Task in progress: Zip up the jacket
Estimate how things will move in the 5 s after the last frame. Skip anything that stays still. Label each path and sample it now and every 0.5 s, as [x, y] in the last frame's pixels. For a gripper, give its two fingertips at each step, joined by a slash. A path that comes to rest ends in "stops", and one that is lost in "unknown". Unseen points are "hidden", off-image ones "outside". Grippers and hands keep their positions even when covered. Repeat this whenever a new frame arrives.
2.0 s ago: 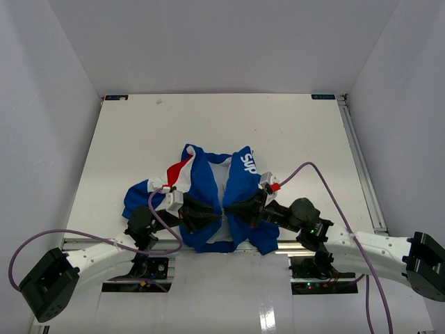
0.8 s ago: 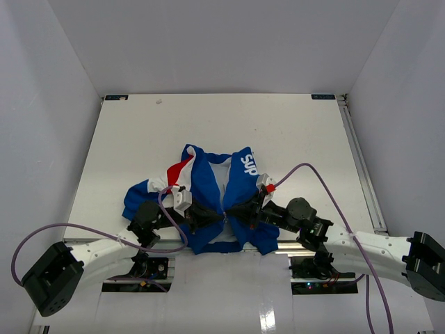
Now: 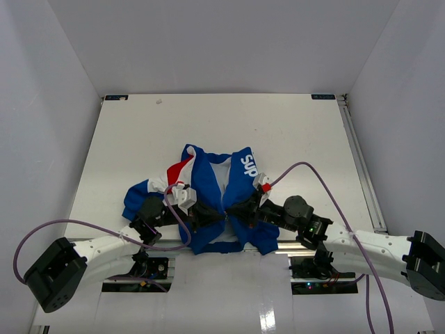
robot's left gripper: [225, 217]/[225, 217] [225, 211]/[225, 211] [230, 208]/[230, 208] [230, 207]/[230, 207] [226, 203]/[226, 203] stops
robot's right gripper: [225, 208]/[225, 208] [225, 206]/[231, 199] [235, 204]/[246, 195] [231, 215]/[242, 202] [239, 219]/[247, 203] [230, 216]/[236, 203] [226, 215]/[231, 204] [225, 215]/[230, 205] [225, 211]/[230, 202] [227, 209]/[229, 204] [228, 207]/[229, 205]

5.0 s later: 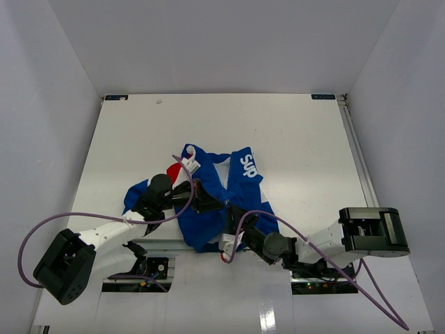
robot's right gripper: [228, 207]/[229, 205] [228, 205]/[229, 203] [224, 207]/[228, 201] [224, 205]/[225, 203] [225, 202]/[225, 202] [225, 198]/[225, 198] [227, 192]/[227, 192] [223, 187]/[223, 187] [218, 182]/[218, 182] [219, 179]/[219, 179] [229, 181]/[229, 181]

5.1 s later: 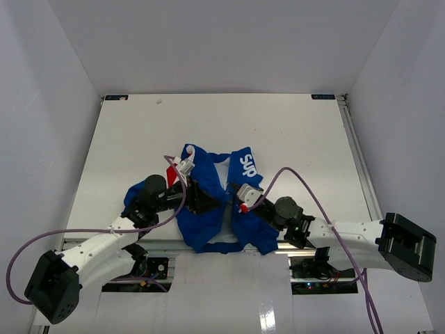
blue, white and red jacket: [212, 202] [212, 202] [212, 202] [212, 202] [212, 202] [212, 202] [212, 202] [213, 202] [218, 198] [221, 193] [219, 188]
robot's left gripper: [216, 199]/[221, 203] [214, 196]/[221, 202] [213, 196]/[221, 203] [215, 192]/[223, 200] [215, 196]/[223, 203] [218, 200]/[218, 200] [215, 200]/[215, 200] [214, 199]/[214, 199] [202, 193]/[202, 193] [188, 190]/[188, 190] [168, 181]/[168, 181]
robot's right gripper: [229, 182]/[229, 182] [226, 183]/[226, 183] [222, 184]/[222, 184] [221, 184]/[221, 184] [221, 184]/[221, 184] [220, 188]/[220, 188] [224, 183]/[224, 183] [229, 179]/[229, 179] [235, 152]/[235, 152] [248, 132]/[248, 132] [256, 122]/[256, 122]

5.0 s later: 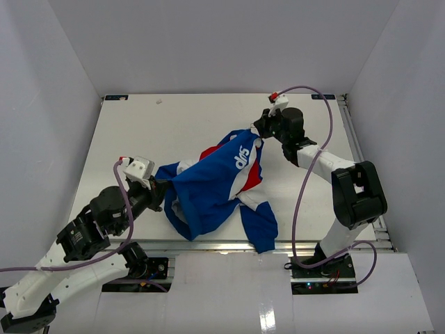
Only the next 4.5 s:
blue, white and red jacket: [219, 188] [219, 182] [218, 180] [220, 184] [220, 184] [220, 184] [225, 183] [237, 178] stops
robot's left gripper: [169, 181]/[169, 181] [164, 176]/[164, 176] [159, 177]/[159, 177] [167, 172]/[178, 174] [207, 184]/[217, 188] [208, 181]/[217, 184] [203, 183]/[211, 186] [199, 181]/[208, 184] [193, 176]/[211, 185] [196, 176]/[212, 189]
robot's right gripper: [256, 122]/[256, 122] [259, 116]/[259, 116] [255, 112]/[255, 112] [251, 131]/[259, 129] [257, 140]/[274, 137] [254, 199]/[269, 195] [266, 195]/[266, 195] [296, 164]/[297, 164] [275, 154]/[298, 152] [267, 179]/[287, 173]

